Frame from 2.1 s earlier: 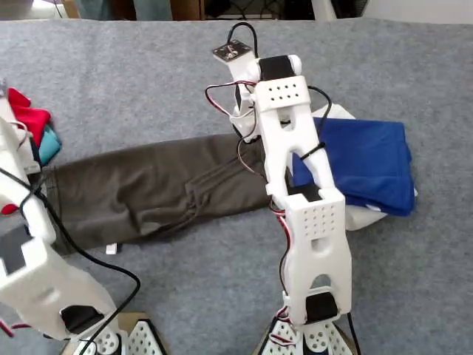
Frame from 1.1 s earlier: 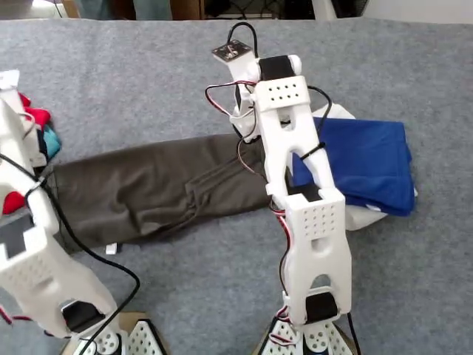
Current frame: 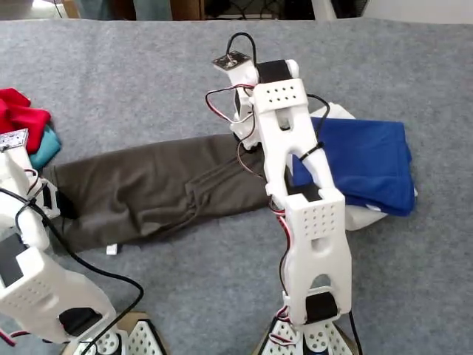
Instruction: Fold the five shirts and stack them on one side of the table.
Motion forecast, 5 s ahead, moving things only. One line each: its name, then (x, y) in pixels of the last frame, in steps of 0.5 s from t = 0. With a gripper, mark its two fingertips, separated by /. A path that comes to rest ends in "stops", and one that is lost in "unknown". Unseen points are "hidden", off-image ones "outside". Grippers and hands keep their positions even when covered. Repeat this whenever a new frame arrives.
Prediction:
dark olive shirt: (163, 188) (164, 187) (172, 185) (190, 182) (209, 179) (219, 176) (226, 176) stops
left gripper: (76, 217)/(64, 221) (73, 213)/(68, 216) (88, 191)/(85, 194) (141, 177)/(137, 180) (203, 179)/(200, 180) (242, 174)/(237, 175) (271, 178)/(262, 177) (289, 159)/(265, 157) (157, 95)/(129, 99) (128, 146)/(114, 148) (123, 157)/(111, 158)
right gripper: (251, 152)/(259, 149) (251, 152)/(259, 149) (260, 136)/(269, 133) (303, 102)/(315, 100) (369, 91)/(381, 92) (419, 96)/(431, 98) (432, 102)/(444, 105) (432, 102)/(444, 105) (333, 98)/(346, 97) (254, 150)/(266, 146) (255, 169)/(263, 166)

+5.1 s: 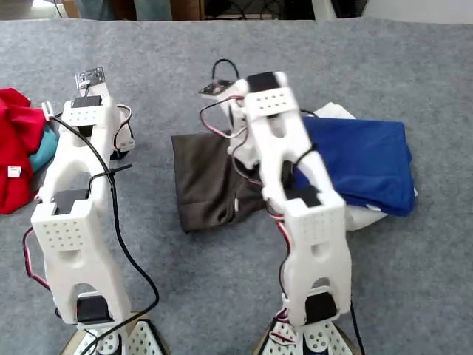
dark olive shirt: (230, 177) (232, 178) (235, 178) (236, 176) (236, 176) (237, 178) (238, 181) stops
left gripper: (123, 157)/(111, 158) (123, 157)/(111, 158) (123, 157)/(111, 158) (123, 157)/(111, 158) (137, 147)/(126, 149) (168, 149)/(157, 150) (178, 146)/(167, 146) (178, 143)/(168, 144) (178, 142)/(169, 143) (178, 142)/(169, 143) (171, 136)/(161, 137)
right gripper: (259, 172)/(266, 169) (261, 170)/(267, 167) (263, 168)/(269, 166) (290, 138)/(296, 136) (290, 130)/(301, 127) (288, 180)/(295, 178) (308, 201)/(317, 198) (299, 197)/(312, 194) (294, 211)/(306, 207) (308, 224)/(319, 221) (302, 168)/(313, 165)

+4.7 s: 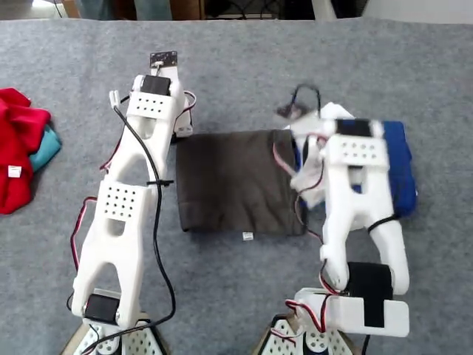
left gripper: (178, 142)/(169, 143) (167, 132)/(155, 133) (174, 141)/(164, 141) (177, 136)/(166, 137) (174, 135)/(163, 135) (180, 135)/(169, 136) (186, 138)/(175, 139) (187, 141)/(176, 141) stops
right gripper: (315, 207)/(327, 204) (293, 142)/(305, 139) (294, 133)/(302, 131) (307, 144)/(318, 141) (305, 171)/(318, 168) (300, 187)/(313, 184) (303, 198)/(317, 195) (308, 214)/(322, 213) (313, 231)/(328, 231) (289, 214)/(312, 219) (290, 203)/(316, 210)

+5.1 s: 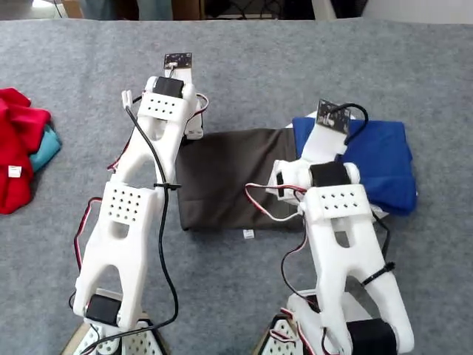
dark olive shirt: (239, 180) (239, 180) (239, 180) (243, 170) (247, 160) (280, 153) (290, 152) (262, 154) (261, 154) (225, 114) (178, 125)
left gripper: (188, 143)/(177, 144) (188, 143)/(177, 144) (188, 143)/(177, 144) (155, 129)/(142, 132) (123, 114)/(106, 119) (123, 113)/(106, 118) (132, 112)/(113, 117) (100, 113)/(83, 120) (141, 122)/(120, 125) outside outside
right gripper: (290, 201)/(316, 209) (271, 209)/(297, 213) (271, 212)/(278, 212) (276, 183)/(283, 183) (282, 154)/(288, 154) (332, 142)/(338, 143) (343, 140)/(349, 141) (268, 149)/(274, 148) (278, 143)/(284, 142) (215, 87)/(221, 85) (152, 106)/(158, 103)

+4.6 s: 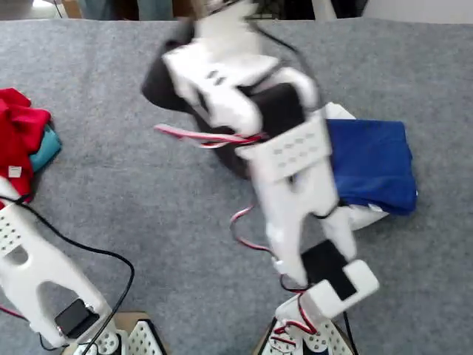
dark olive shirt: (216, 104) (168, 131) (121, 158) (84, 180) (89, 183) stops
right gripper: (198, 74)/(204, 72) (140, 114)/(146, 111) (82, 154)/(88, 150) (43, 168)/(51, 162) (80, 78)/(99, 65) (312, 85)/(336, 85) (383, 141)/(405, 148) (400, 158)/(420, 165) (387, 161)/(407, 170) (392, 163)/(407, 170) (377, 165)/(387, 169)

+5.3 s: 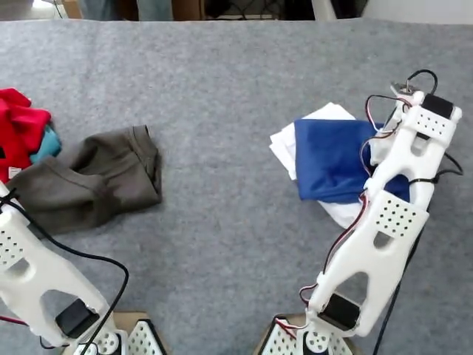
blue shirt: (354, 163) (356, 144) (367, 130) (387, 128) (397, 133) (400, 136) stops
white shirt: (343, 166) (342, 156) (347, 147) (363, 143) (373, 144) stops
left gripper: (4, 156)/(0, 162) (4, 156)/(0, 162) (4, 156)/(0, 162) (4, 156)/(0, 162) (4, 156)/(0, 162) (4, 156)/(0, 162) (4, 142)/(0, 151) outside outside outside outside
right gripper: (379, 166)/(386, 169) (387, 147)/(393, 150) (400, 135)/(406, 137) (419, 136)/(425, 139) (427, 141)/(434, 145) (429, 138)/(443, 143) (375, 95)/(392, 98) (220, 118)/(238, 115) (180, 146)/(198, 139) (140, 175)/(159, 164) (148, 172)/(155, 167)

